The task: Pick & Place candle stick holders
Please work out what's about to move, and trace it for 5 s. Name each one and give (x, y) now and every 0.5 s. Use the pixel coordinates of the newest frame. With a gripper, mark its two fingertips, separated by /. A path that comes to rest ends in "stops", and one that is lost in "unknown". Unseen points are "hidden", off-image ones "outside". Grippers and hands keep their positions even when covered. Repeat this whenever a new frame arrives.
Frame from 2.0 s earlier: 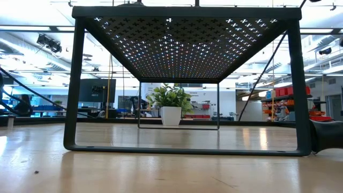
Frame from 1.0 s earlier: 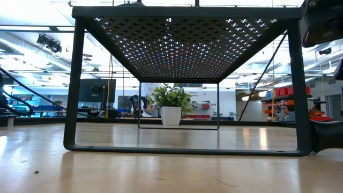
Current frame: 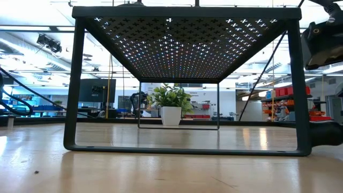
black candlestick holder: (325, 133) (330, 122) (329, 73) (287, 2) hidden (303, 1) hidden (264, 2) (260, 4) stops
robot's right gripper: outside outside outside (315, 12)/(315, 12) outside outside outside outside outside outside outside

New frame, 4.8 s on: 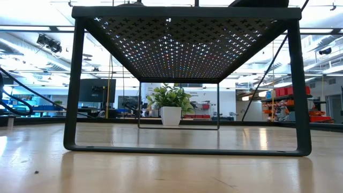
black candlestick holder: (259, 6) (260, 6) (260, 9) (258, 11) stops

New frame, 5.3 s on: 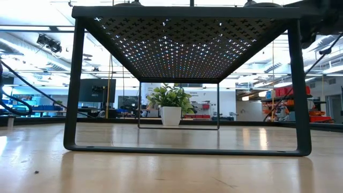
robot's left gripper: outside outside (122, 13)/(121, 10) (101, 40)/(100, 36) (94, 66)/(92, 62) (92, 79)/(89, 76) (91, 80)/(88, 76) (92, 58)/(90, 53) (93, 43)/(90, 36) stops
robot's right gripper: (277, 11)/(274, 18) (260, 33)/(259, 36) (256, 47)/(256, 49) (254, 53)/(254, 55) (253, 56)/(253, 59) (253, 57)/(253, 59) (253, 56)/(253, 59) (261, 37)/(261, 40) (269, 23)/(268, 26) (266, 29)/(265, 32) (265, 39)/(263, 41)

